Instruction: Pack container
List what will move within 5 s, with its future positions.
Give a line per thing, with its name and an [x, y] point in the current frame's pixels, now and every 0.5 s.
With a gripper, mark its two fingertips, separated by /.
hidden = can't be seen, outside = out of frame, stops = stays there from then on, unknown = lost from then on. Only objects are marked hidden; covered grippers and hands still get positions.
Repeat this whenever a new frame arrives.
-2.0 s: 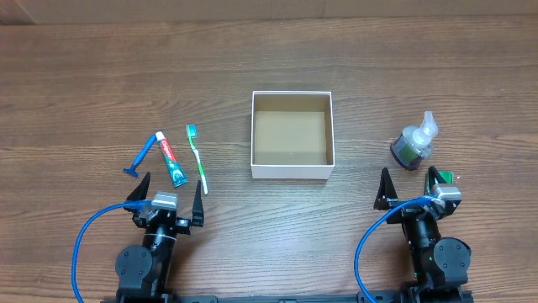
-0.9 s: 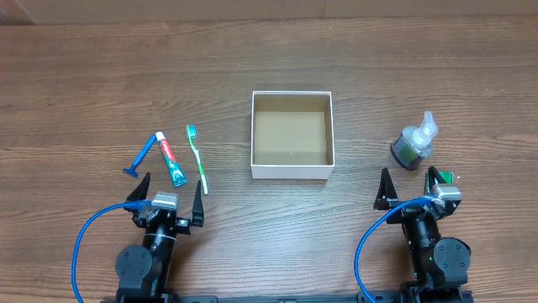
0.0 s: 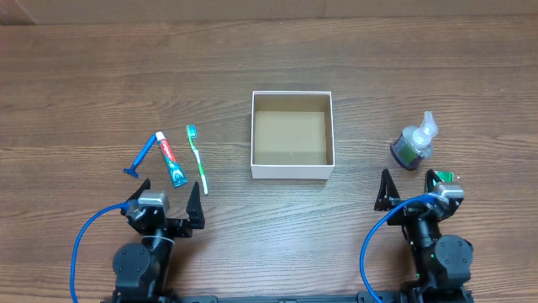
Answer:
clear soap pump bottle: [414, 143] [414, 143] [414, 143] [414, 143] [414, 143] [413, 143] [413, 146] [388, 141] [324, 120] [285, 108] [280, 110]
robot's left gripper: [151, 183]/[195, 184] [125, 177]/[174, 169] [131, 170]/[179, 162] stops
robot's right gripper: [386, 171]/[428, 172] [415, 132]/[464, 143] [403, 138]/[446, 143] [398, 135]/[436, 137] [394, 141]/[432, 143] [404, 141]/[424, 142] [405, 141]/[422, 142] [410, 115]/[430, 117] [306, 96]/[326, 93] [276, 102]/[294, 101] [273, 109]/[290, 108]

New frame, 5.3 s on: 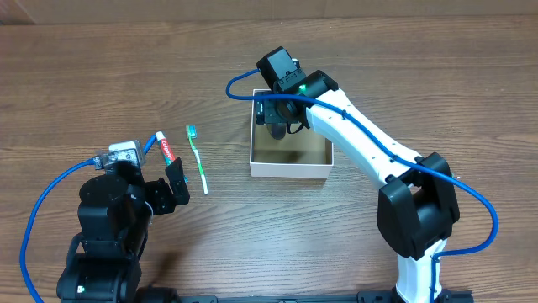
green soap packet: hidden [439, 189] [439, 189] [439, 189] [439, 189] [437, 191] [431, 182] [366, 145] [318, 126] [306, 142] [304, 144]
robot's right gripper: [265, 111]/[300, 109] [288, 88]/[334, 87] [451, 128]/[482, 165] [433, 164]/[464, 194] [420, 178]/[453, 202] [426, 181]/[448, 196] [420, 181]/[436, 192] [358, 98]/[378, 100] [304, 128]/[322, 127] [296, 110]/[337, 105] [443, 94]/[482, 124]

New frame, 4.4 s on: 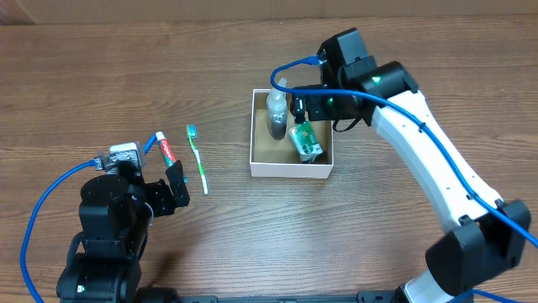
green toothbrush: [198, 158] [198, 158] [198, 158] [198, 158] [198, 158] hidden hidden hidden [292, 135] [288, 132] [288, 132]
robot's left gripper: [130, 173]/[178, 164] [127, 169]/[175, 160] [164, 133]/[209, 124] [190, 168]/[225, 154] [197, 169]/[208, 164] [199, 166]/[199, 166] [265, 97]/[265, 97] [283, 126]/[298, 142] [139, 106]/[180, 96] [153, 167]/[183, 151] [164, 164]/[184, 154]
robot's right gripper: [294, 110]/[334, 106] [436, 89]/[477, 117] [422, 133]/[459, 160] stops

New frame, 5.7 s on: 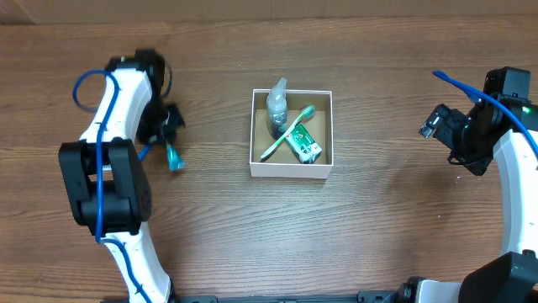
toothpaste tube: [170, 145] [284, 116] [293, 148] [283, 144] stops
blue razor: [140, 157] [140, 157] [140, 157] [140, 157] [140, 157] [141, 157] [144, 159] [168, 159] [226, 157] [284, 156] [307, 155]
robot's left gripper: [168, 144]/[169, 144] [285, 113]/[285, 113] [283, 129]/[299, 142] [138, 86]/[165, 81] [110, 148]/[139, 143] [133, 161]/[158, 159] [145, 161]/[148, 161] [155, 136]/[155, 136] [298, 118]/[298, 118] [285, 129]/[301, 146] [152, 59]/[203, 58]
robot's right gripper: [423, 132]/[459, 158] [423, 131]/[459, 156] [423, 131]/[459, 156] [423, 131]/[459, 157] [423, 131]/[459, 157] [423, 131]/[459, 157] [423, 131]/[459, 157] [423, 131]/[459, 157] [423, 131]/[459, 157] [422, 131]/[459, 156] [365, 96]/[406, 104]

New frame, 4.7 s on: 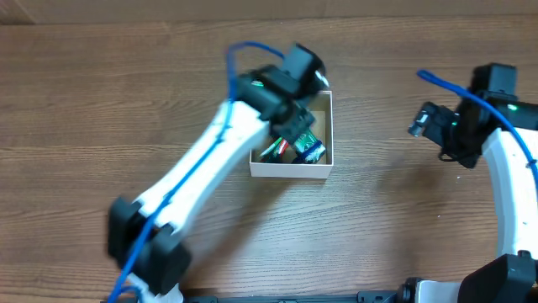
robot's left gripper: [265, 97]/[294, 120] [117, 73]/[166, 62] [112, 105]/[165, 94] [93, 209]/[150, 198] [98, 239]/[153, 227] [98, 239]/[153, 227] [98, 239]/[153, 227] [98, 239]/[153, 227] [98, 239]/[153, 227] [101, 233]/[154, 221] [135, 173]/[183, 173]
robot's right gripper: [407, 127]/[446, 148] [362, 90]/[404, 97] [386, 112]/[431, 123] [414, 177]/[461, 186] [414, 177]/[460, 187] [414, 185]/[461, 195] [396, 167]/[444, 165] [377, 172]/[421, 168] stops

